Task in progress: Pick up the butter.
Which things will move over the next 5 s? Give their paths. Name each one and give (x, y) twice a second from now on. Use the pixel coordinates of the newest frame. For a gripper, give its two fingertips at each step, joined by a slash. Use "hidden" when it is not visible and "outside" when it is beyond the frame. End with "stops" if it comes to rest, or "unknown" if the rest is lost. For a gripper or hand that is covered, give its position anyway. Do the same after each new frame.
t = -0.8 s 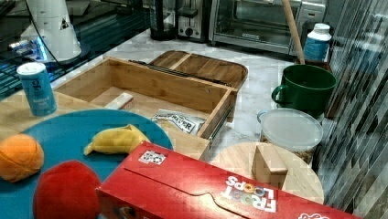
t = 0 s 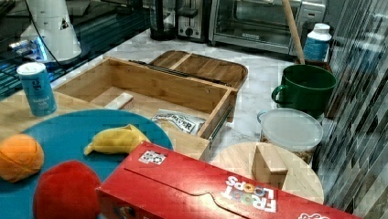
black robot gripper: outside (155, 4)/(192, 11) (129, 6)/(168, 13) (121, 20)/(159, 28) (114, 34)/(150, 42) (106, 51)/(143, 60) (98, 68)/(135, 78) (91, 84)/(128, 95) (85, 100)/(122, 110) (95, 104)/(119, 110) (106, 108)/(115, 111)

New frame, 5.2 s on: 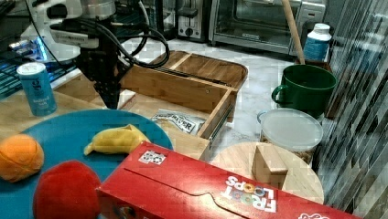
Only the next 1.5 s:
black robot gripper: (110, 109)/(114, 111) (112, 98)/(116, 99) (113, 86)/(117, 87) (115, 74)/(119, 76)

